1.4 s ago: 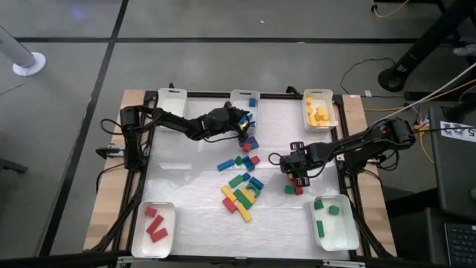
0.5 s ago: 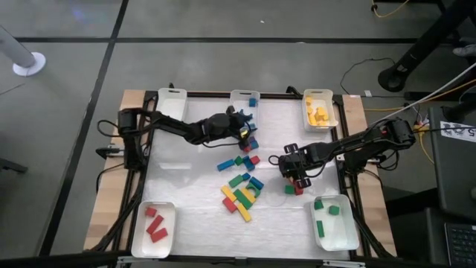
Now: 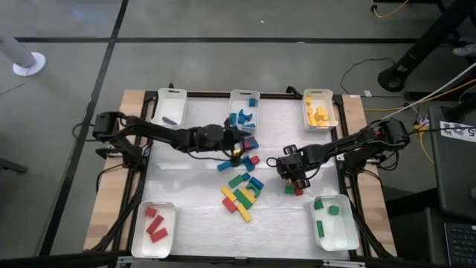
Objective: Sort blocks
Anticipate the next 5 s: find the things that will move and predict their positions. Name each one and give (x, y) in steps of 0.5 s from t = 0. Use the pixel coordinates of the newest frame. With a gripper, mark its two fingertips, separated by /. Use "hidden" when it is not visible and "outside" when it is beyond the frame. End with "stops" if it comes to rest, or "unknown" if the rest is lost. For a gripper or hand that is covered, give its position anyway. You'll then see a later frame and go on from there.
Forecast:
long blue block: (225, 165) (225, 165) (225, 165) (225, 165) (226, 165) (226, 165) (225, 163) (230, 152) (234, 128) (236, 109) (239, 114)
robot's left gripper: (252, 136)/(254, 147) (232, 156)/(233, 166) (222, 160)/(225, 170) (222, 161)/(225, 171) (220, 162)/(223, 172) (219, 160)/(222, 167) (220, 162)/(221, 166) (227, 154)/(228, 158) (237, 124)/(239, 128) (232, 111)/(234, 114) (235, 106)/(238, 111)
robot's right gripper: (292, 174)/(289, 166) (278, 165)/(276, 159) (253, 132)/(252, 124) (247, 116)/(248, 108) (244, 125)/(244, 117) (247, 161)/(247, 153) (254, 187)/(255, 179) (256, 188)/(260, 182) stops

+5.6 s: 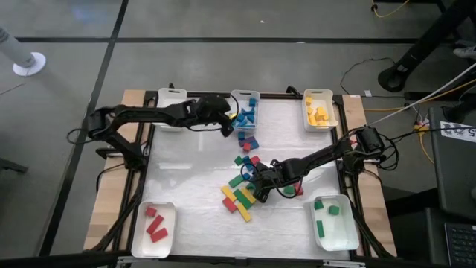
blue rectangular block: hidden hidden (252, 174) hidden hidden (246, 121) stops
red rectangular block: (230, 205) (230, 205) (230, 205) (230, 205) (230, 205) (230, 205) (230, 205) (230, 205) (230, 206) (228, 207) (220, 212)
robot's left gripper: (231, 110)/(236, 118) (217, 143)/(220, 151) (213, 166)/(212, 176) (210, 179)/(208, 190) (216, 182)/(213, 193) (221, 185)/(218, 195) (231, 199)/(226, 208) (231, 201)/(226, 209) (229, 202)/(226, 207) (230, 203)/(227, 209) (221, 209)/(217, 214)
robot's right gripper: (258, 186)/(261, 181) (259, 186)/(262, 181) (253, 161)/(255, 155) (248, 123)/(250, 117) (245, 113)/(248, 106) (245, 114)/(249, 104) (245, 115)/(250, 105) (259, 119)/(263, 109) (268, 152)/(271, 140) (258, 182)/(265, 170) (252, 189)/(260, 180)

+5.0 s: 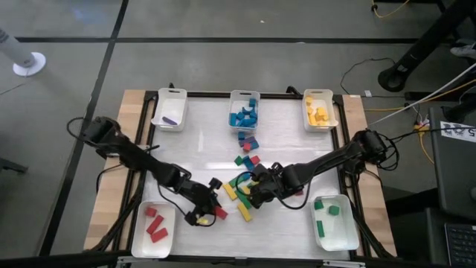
red rectangular block: (220, 212) (179, 222) (157, 241) (160, 244) stops
robot's left gripper: (221, 209)/(217, 214) (183, 216)/(179, 222) (144, 220)/(143, 228) (143, 220)/(143, 228) (152, 217)/(150, 225) (176, 206)/(174, 215) (209, 189)/(208, 198) (234, 194)/(232, 203) (244, 197)/(241, 206) (251, 187)/(248, 195) (247, 187)/(244, 195)
robot's right gripper: (252, 189)/(260, 180) (255, 190)/(263, 182) (251, 190)/(258, 182) (251, 192)/(258, 184) (253, 188)/(254, 187) (254, 184)/(255, 182) (264, 194)/(265, 192) (297, 220)/(298, 218) (332, 229)/(333, 227) (335, 221)/(336, 217) (334, 223)/(337, 215)

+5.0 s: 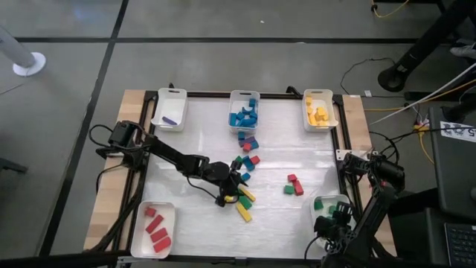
long yellow block: (247, 194) (247, 194) (247, 194) (247, 194) (248, 193) (250, 193) (259, 192) (267, 188) (269, 183) hidden hidden
robot's left gripper: (247, 187)/(244, 195) (247, 186)/(244, 194) (252, 184)/(249, 192) (252, 186)/(249, 194) (250, 188)/(247, 195) (248, 190)/(247, 192) (258, 190)/(257, 192) (268, 186)/(267, 188) (270, 182)/(269, 184) stops
robot's right gripper: (334, 223)/(337, 215) (332, 223)/(335, 214) (332, 223)/(335, 214) (332, 223)/(335, 214) (332, 222)/(335, 213) (331, 224)/(335, 215) (313, 210)/(316, 200) (279, 184)/(284, 175) (272, 190)/(275, 180) (272, 188)/(275, 179) (273, 185)/(274, 182)

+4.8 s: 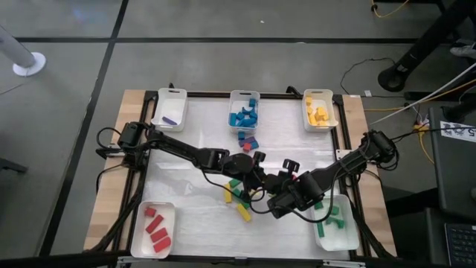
robot's left gripper: (272, 181)/(271, 184) (273, 181)/(271, 184) (273, 183)/(271, 186) (273, 183)/(271, 186) (271, 173)/(268, 183) (239, 156)/(237, 166) (234, 154)/(234, 163) (241, 157)/(242, 166) stops
robot's right gripper: (273, 187)/(275, 180) (273, 186)/(274, 181) (273, 186)/(274, 182) (274, 187)/(274, 183) (273, 178)/(274, 174) (292, 139)/(293, 136) (325, 118)/(326, 116) (317, 107)/(319, 104) (314, 111)/(320, 104) stops

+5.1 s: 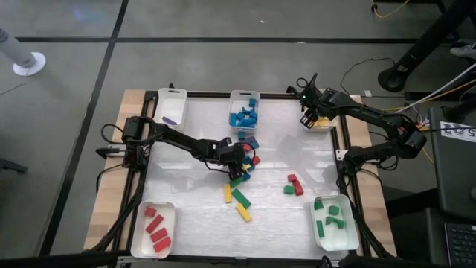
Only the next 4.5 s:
green cube: hidden hidden hidden (248, 163) (251, 166) (252, 169) (252, 172) (252, 175) (252, 179) (252, 182)
robot's left gripper: (239, 156)/(242, 164) (239, 158)/(240, 163) (245, 158)/(245, 163) (247, 161)/(248, 167) (252, 164)/(252, 169) (253, 168)/(252, 173) (253, 170)/(251, 175) (253, 170)/(252, 175) stops
robot's right gripper: (312, 112)/(318, 105) (312, 116)/(318, 109) (293, 134)/(297, 126) (259, 166)/(258, 155) (251, 171)/(251, 160) (251, 174)/(250, 164) (250, 178)/(248, 167) stops

